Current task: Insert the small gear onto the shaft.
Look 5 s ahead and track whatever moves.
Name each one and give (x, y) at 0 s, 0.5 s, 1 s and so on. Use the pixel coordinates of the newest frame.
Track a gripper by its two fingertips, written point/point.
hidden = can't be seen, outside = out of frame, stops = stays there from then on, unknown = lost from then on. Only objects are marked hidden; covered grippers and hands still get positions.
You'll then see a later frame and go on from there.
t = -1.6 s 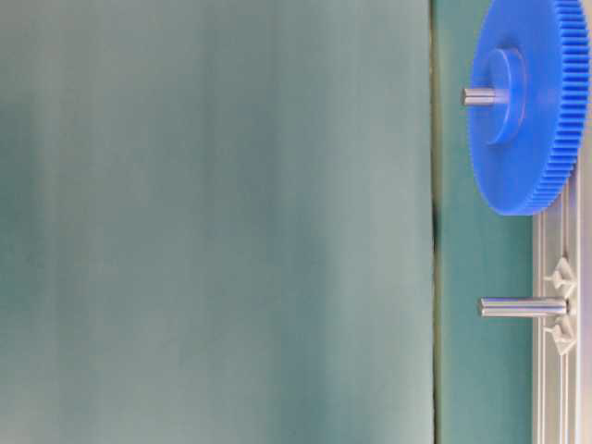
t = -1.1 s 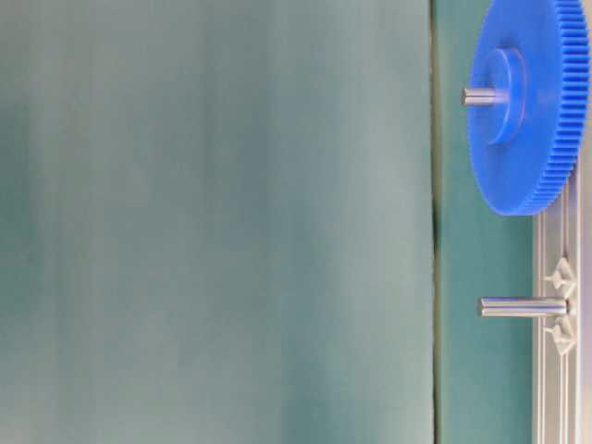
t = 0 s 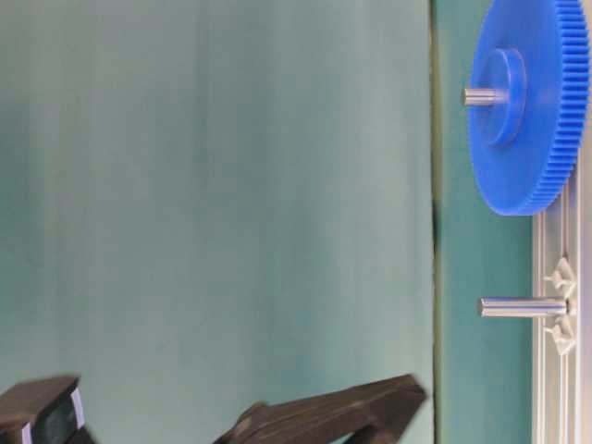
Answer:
black robot gripper: (425, 395)/(413, 380) (484, 375)/(473, 360) (543, 355)/(534, 340) (578, 343)/(571, 328) outside outside outside outside outside outside outside

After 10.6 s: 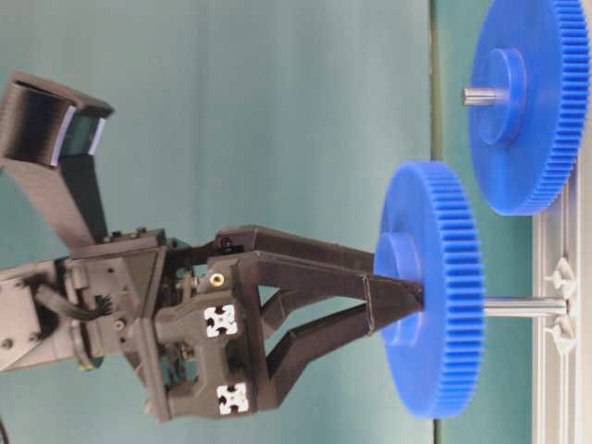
small blue gear: (431, 290) (396, 290) (389, 301) (433, 315) (471, 312) (484, 310) (485, 310) (486, 310) (486, 310) (495, 310) (505, 310)
black robot gripper: (422, 297)/(409, 277) (388, 295)/(376, 279) (380, 304)/(370, 289) (425, 317)/(413, 303) (467, 313)/(452, 301) (482, 310)/(466, 299) (483, 309)/(467, 299) (483, 309)/(467, 299) (483, 310)/(467, 299) (490, 320)/(470, 307) (490, 325)/(465, 312)

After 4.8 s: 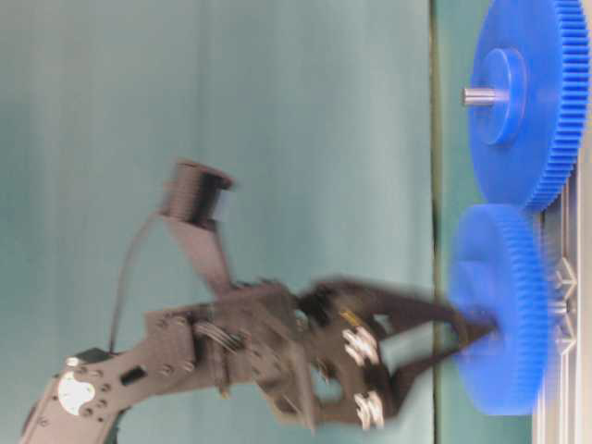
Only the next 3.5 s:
small blue gear: (501, 310) (510, 310) (518, 309) (524, 309) stops
black robot gripper: (495, 326)/(472, 313) (484, 324)/(458, 311) (474, 322)/(443, 309) (451, 319)/(420, 305) (380, 310)/(356, 296) (312, 310)/(297, 295) (300, 310)/(287, 295) (299, 309)/(287, 295)

